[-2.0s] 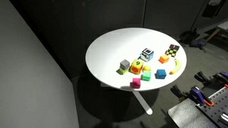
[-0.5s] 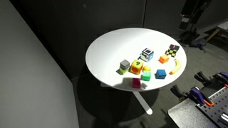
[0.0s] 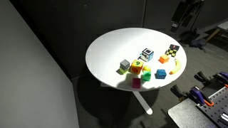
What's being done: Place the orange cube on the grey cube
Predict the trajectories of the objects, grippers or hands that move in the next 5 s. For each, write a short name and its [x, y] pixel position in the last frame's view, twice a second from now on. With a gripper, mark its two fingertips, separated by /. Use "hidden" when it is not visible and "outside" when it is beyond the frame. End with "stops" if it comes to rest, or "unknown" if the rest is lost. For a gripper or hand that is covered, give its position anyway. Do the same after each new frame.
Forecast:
gripper: [184, 27]/[173, 32] [181, 26]/[172, 31] [182, 28]/[173, 34] [184, 33]/[174, 39] [186, 39]/[175, 44] [186, 44]/[175, 49] [184, 46]/[173, 50] [183, 45]/[172, 50] [183, 47]/[171, 51] [178, 49]/[166, 52] [174, 50]/[163, 53]

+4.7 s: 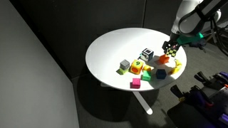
orange cube: [164, 59] [164, 59] [164, 59] [164, 59] [164, 59] [164, 58] [162, 57] [158, 56] [154, 54] [152, 53] [152, 53]
gripper: [176, 50]/[165, 53] [172, 50]/[162, 53] [169, 53]/[160, 55] [168, 55]/[159, 58] [166, 57]/[161, 59] [167, 57]/[162, 59] [166, 54]/[161, 56] [162, 51]/[156, 53] [156, 50]/[151, 53] stops

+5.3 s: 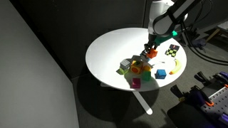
orange cube: [152, 53] [149, 52] [146, 52] [142, 51] [138, 51] [135, 52] [132, 54] [128, 57] [127, 58] stops
gripper: [154, 51]/[149, 53] [153, 51]/[148, 53] [148, 49]/[143, 52] [145, 48]/[141, 51] [140, 47]/[136, 50] [135, 49]/[130, 53] [132, 51]/[128, 55] [130, 53]/[126, 57] [128, 54]/[123, 58] stops

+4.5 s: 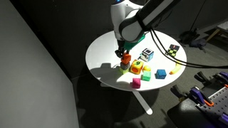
gripper: [128, 55]/[123, 58] [128, 55]/[123, 59] [128, 56]/[123, 59] [127, 57]/[123, 60] [128, 54]/[120, 61] [128, 52]/[119, 59] [128, 49]/[119, 54] [133, 46]/[124, 52] [141, 46]/[132, 52] [148, 45]/[139, 52] [154, 44]/[144, 51]

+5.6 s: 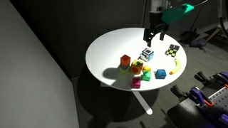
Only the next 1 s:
gripper: [161, 40]/[150, 46] [165, 36]/[153, 42] [166, 34]/[153, 39]

